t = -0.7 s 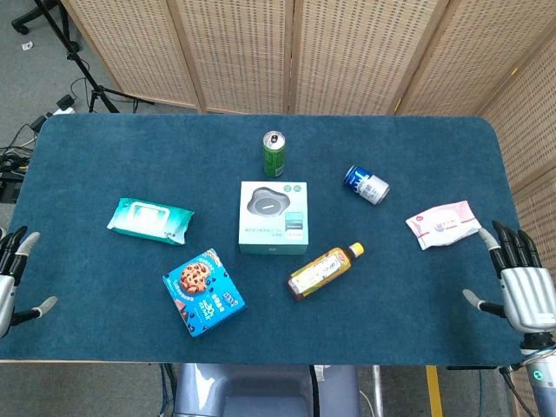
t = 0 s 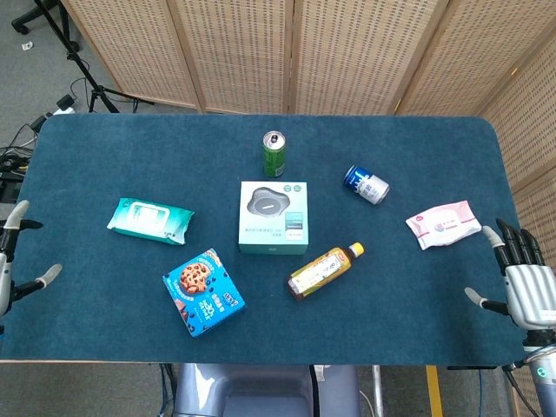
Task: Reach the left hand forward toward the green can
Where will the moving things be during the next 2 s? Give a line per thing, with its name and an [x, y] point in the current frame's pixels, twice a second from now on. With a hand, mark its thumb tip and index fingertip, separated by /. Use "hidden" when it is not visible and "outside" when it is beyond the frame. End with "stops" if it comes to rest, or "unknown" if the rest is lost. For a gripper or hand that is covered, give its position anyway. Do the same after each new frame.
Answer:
left robot hand: [60, 266]/[26, 202] [129, 217]/[118, 161] [194, 186]/[200, 140] [238, 183]/[245, 142] [256, 188]/[265, 148]
right robot hand: [467, 289]/[485, 228] [473, 283]/[493, 222] [481, 277]/[504, 218] [490, 273]/[514, 216] [492, 272]/[517, 215]

